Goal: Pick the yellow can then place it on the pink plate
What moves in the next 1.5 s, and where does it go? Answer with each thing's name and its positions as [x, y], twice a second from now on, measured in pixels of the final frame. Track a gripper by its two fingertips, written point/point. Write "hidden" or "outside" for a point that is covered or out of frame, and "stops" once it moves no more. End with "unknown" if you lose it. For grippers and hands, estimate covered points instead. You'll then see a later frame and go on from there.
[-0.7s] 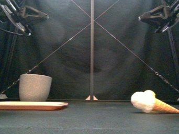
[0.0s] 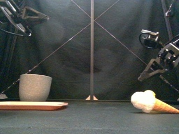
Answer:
right gripper: [139, 79]/[140, 80] [137, 82]/[139, 82] [141, 93]/[142, 92] [144, 102]/[145, 100]

